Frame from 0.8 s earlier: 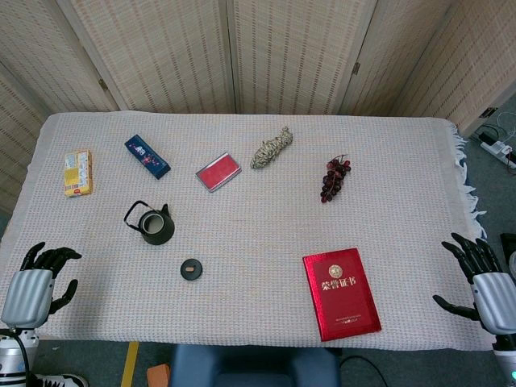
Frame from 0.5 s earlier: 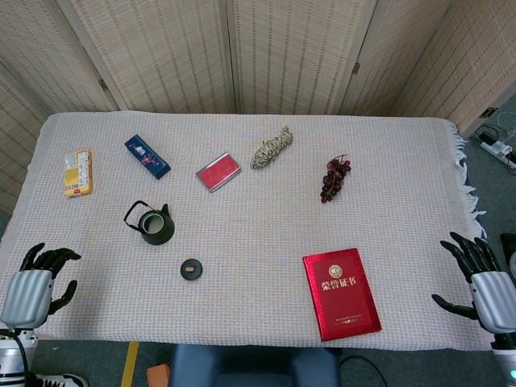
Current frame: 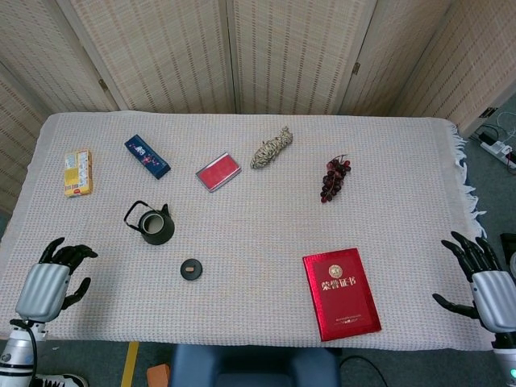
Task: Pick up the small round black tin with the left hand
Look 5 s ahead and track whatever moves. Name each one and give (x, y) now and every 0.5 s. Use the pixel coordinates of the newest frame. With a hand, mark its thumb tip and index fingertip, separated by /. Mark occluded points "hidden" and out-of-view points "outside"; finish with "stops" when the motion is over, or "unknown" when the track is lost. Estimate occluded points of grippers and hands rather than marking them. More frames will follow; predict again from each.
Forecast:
small round black tin lid: (191, 269) (191, 269) (191, 269) (191, 269) (191, 269) (191, 269) (190, 270) (183, 260) (169, 239) (157, 225) (152, 223)
left robot hand: (88, 278)/(98, 256) (125, 277)/(139, 256) (152, 280)/(171, 255) (175, 283)/(197, 254) (177, 281)/(195, 260) (182, 277)/(194, 264) (183, 274)/(193, 264) (176, 266)/(186, 253) (162, 244)/(171, 231) (151, 230)/(158, 219) (146, 228)/(153, 216)
right robot hand: (433, 294)/(442, 241) (438, 297)/(447, 243) (440, 298)/(451, 244) (443, 299)/(454, 245) (445, 299)/(457, 246) (445, 300)/(458, 246) (446, 300)/(459, 246) (447, 301)/(460, 247) (448, 302)/(462, 249) stops

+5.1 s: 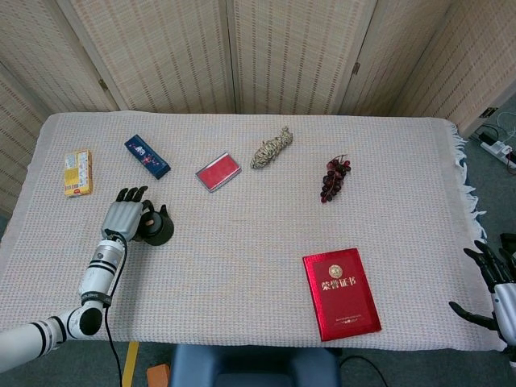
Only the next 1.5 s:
left robot hand: (145, 227)/(152, 215) (145, 230)/(153, 215) (146, 238)/(153, 214) (139, 242)/(147, 212)

